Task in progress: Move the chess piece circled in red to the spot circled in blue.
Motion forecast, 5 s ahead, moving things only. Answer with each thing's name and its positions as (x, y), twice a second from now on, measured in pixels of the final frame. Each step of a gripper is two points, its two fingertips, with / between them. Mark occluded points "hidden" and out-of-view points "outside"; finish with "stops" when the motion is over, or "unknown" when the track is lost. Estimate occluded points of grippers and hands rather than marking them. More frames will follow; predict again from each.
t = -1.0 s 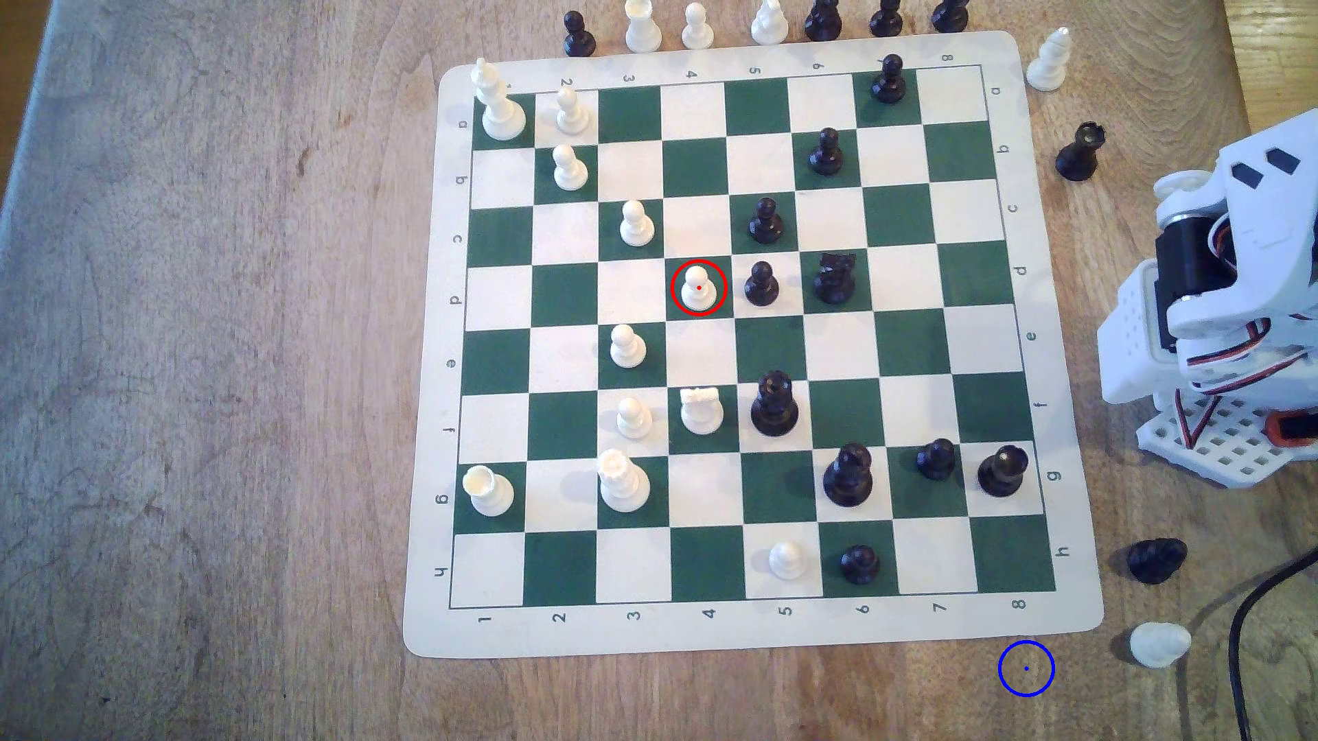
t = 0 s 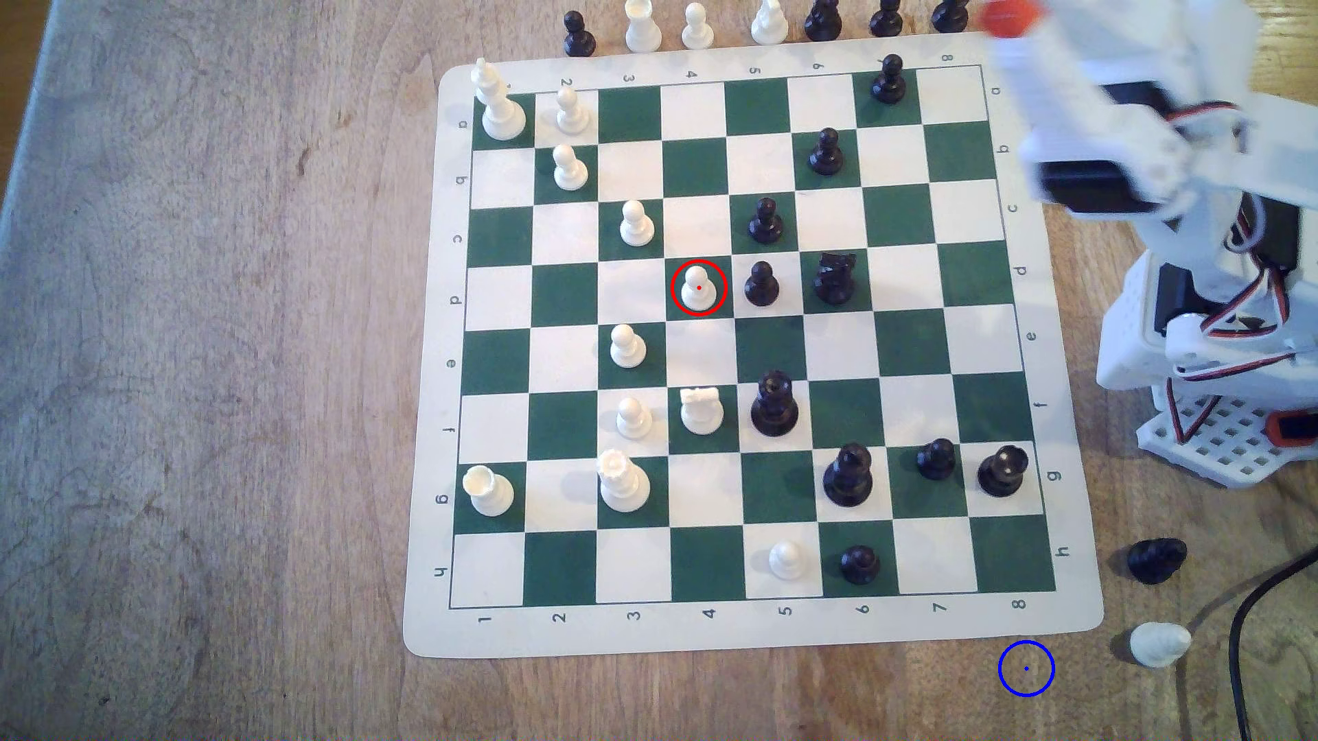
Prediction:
gripper: (922, 9)/(922, 9) (736, 121)/(737, 118) (719, 236)/(719, 208) (702, 265)/(703, 232) (703, 270)/(702, 233) (694, 281)/(693, 244) (699, 287)/(697, 250) (698, 285)/(696, 249) (703, 299)/(702, 268) (708, 303)/(707, 280) (703, 308)/(701, 285)

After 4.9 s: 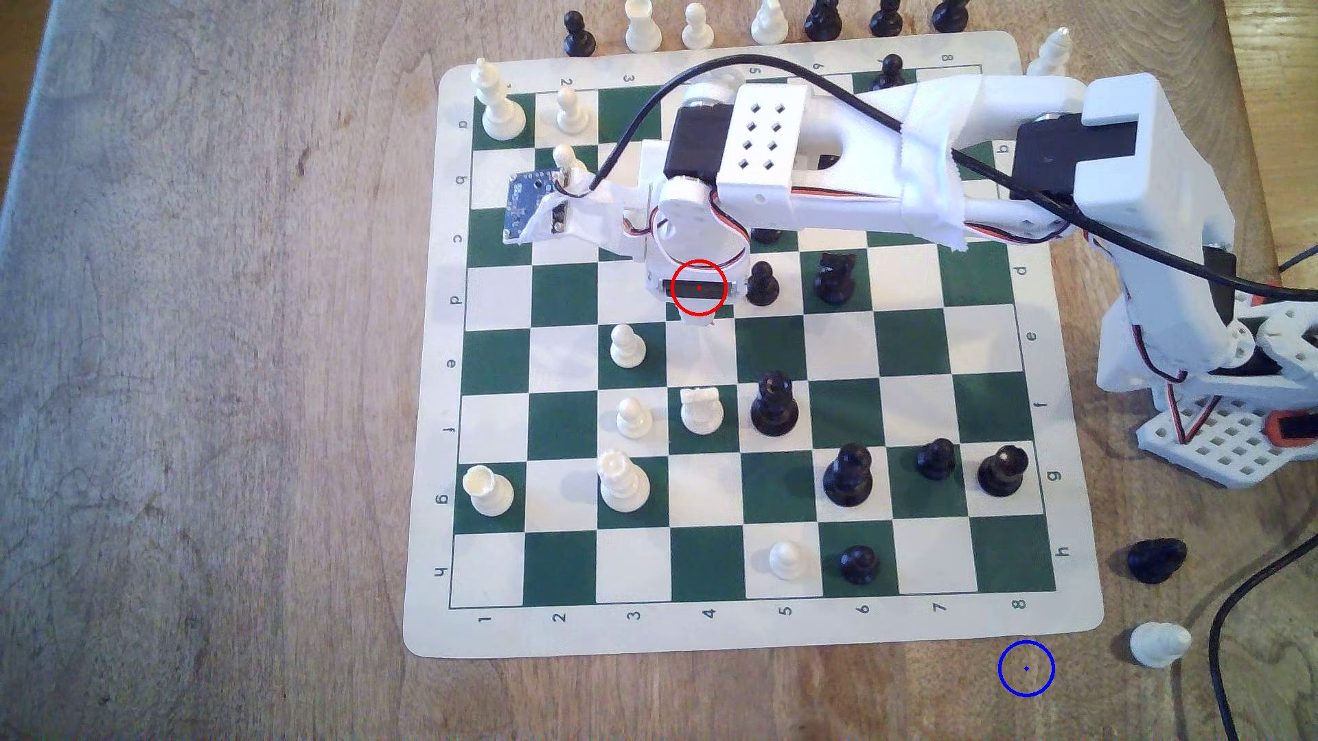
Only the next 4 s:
white pawn: hidden hidden hidden hidden hidden (1003, 597) (1017, 631) (1031, 665) (1028, 667)
gripper: (705, 309)/(704, 285) (700, 307)/(699, 290) (703, 306)/(703, 299) (708, 300)/(707, 292) (822, 407)/(819, 398) (994, 611)/(986, 603) (1072, 658)/(1064, 653) (1065, 696)/(1057, 691) (1057, 705)/(1049, 701)

